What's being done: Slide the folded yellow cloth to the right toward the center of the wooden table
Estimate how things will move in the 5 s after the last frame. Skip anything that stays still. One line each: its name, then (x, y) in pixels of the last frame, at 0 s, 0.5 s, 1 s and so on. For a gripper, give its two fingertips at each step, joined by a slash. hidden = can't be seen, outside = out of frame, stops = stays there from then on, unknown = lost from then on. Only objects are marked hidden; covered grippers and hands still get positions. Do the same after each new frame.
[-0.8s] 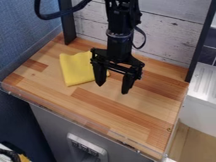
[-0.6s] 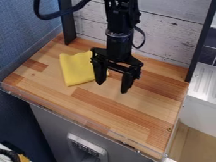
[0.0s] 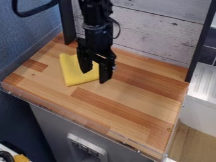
folded yellow cloth: (83, 67) (83, 67) (83, 67) (83, 67) (83, 67) (83, 67) (83, 67) (86, 67) (90, 67) (99, 68) (109, 68)
black robot gripper: (86, 72)/(104, 83) (79, 59)/(93, 70) (78, 51)/(89, 61) (79, 45)/(88, 54) (81, 49)/(85, 53) (81, 58)/(82, 60) (79, 66)/(80, 67) (82, 68)/(83, 68) (88, 68)/(90, 69) (98, 69)/(100, 70) (108, 70)/(111, 71)

